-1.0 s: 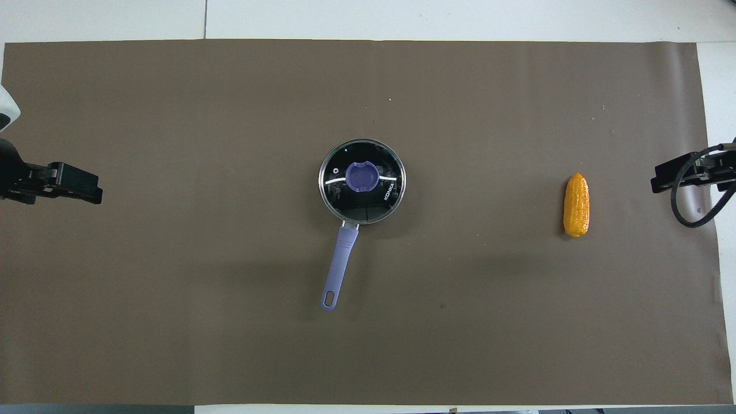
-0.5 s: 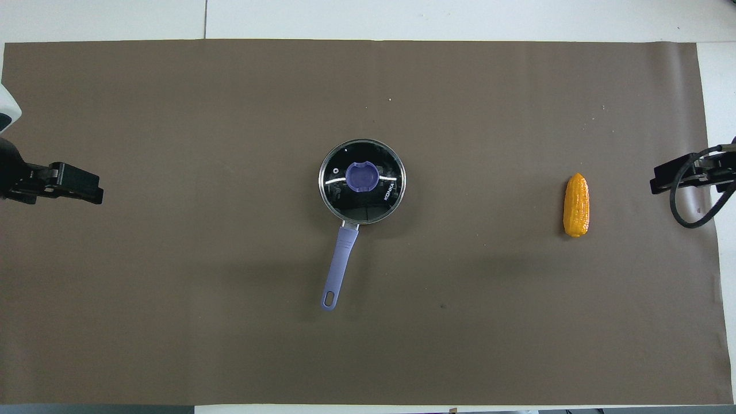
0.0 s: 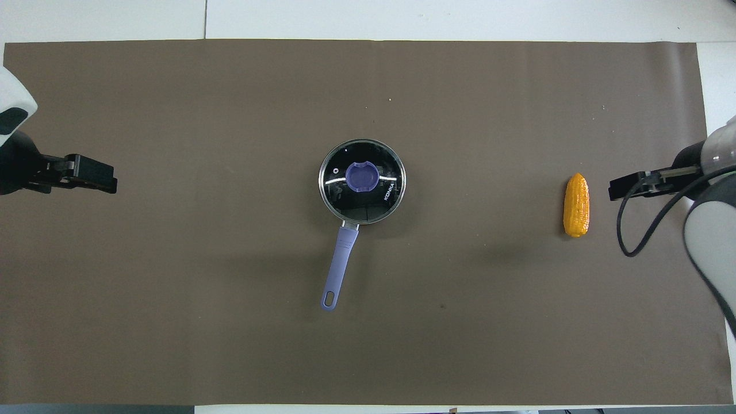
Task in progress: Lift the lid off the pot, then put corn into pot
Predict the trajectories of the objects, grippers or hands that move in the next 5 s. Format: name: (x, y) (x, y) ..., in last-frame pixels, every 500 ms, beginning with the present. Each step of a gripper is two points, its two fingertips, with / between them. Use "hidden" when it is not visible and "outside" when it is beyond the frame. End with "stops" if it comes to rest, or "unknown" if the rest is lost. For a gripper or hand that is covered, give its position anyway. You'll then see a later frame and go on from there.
glass lid with purple knob: (362, 182) (362, 182) (362, 182) (362, 182) (362, 182) (362, 182) (362, 182) (362, 184) (294, 167) (162, 156) (119, 179)
yellow corn cob: (576, 205) (576, 205) (576, 205) (576, 205) (577, 205) (576, 203) (566, 193) (562, 189) (519, 168) (423, 175) hidden
robot's left gripper: (111, 185)/(49, 185) (299, 160)/(246, 166) (375, 160)/(327, 166) (380, 160)/(334, 165) (381, 166)/(336, 170) (382, 171)/(339, 174) (377, 172)/(346, 175) (377, 175)/(345, 177) (331, 158)/(293, 164) (148, 137)/(110, 140) (120, 175)/(90, 174)
robot's right gripper: (667, 188)/(613, 194) (603, 214)/(561, 216) (598, 218)/(560, 218) (594, 219)/(560, 218) (591, 222)/(560, 221) (585, 223)/(567, 223) (575, 212)/(557, 213) (572, 208)/(553, 209) (550, 193)/(530, 194) (431, 190)/(410, 190) (371, 200)/(352, 200)

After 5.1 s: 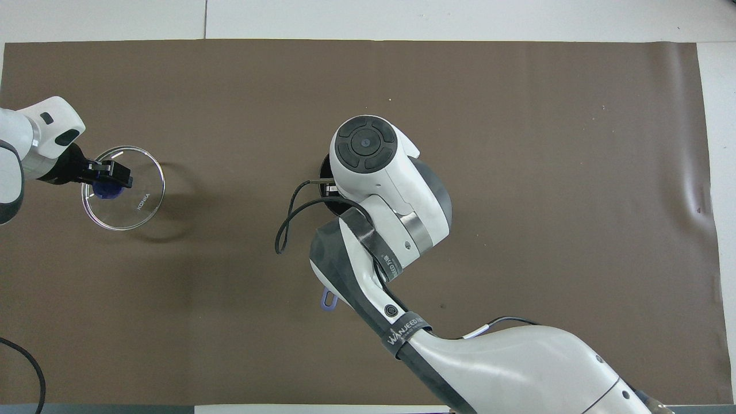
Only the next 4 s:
glass lid with purple knob: (123, 189) (133, 197) (135, 199) stops
robot's left gripper: (127, 181)/(98, 180) (138, 191)/(110, 190) (140, 191)/(111, 191) (144, 192)/(115, 195) (143, 185)/(101, 189) (107, 164)/(54, 170) (106, 208)/(46, 212) (104, 204)/(44, 207) (101, 206)/(40, 210)
robot's right gripper: (373, 200)/(354, 199) (380, 200)/(351, 200) (491, 153)/(439, 152) (674, 165)/(609, 165) (705, 189)/(642, 194) (719, 192)/(656, 195) (727, 193)/(663, 195) (731, 192)/(667, 194) (735, 190)/(670, 193)

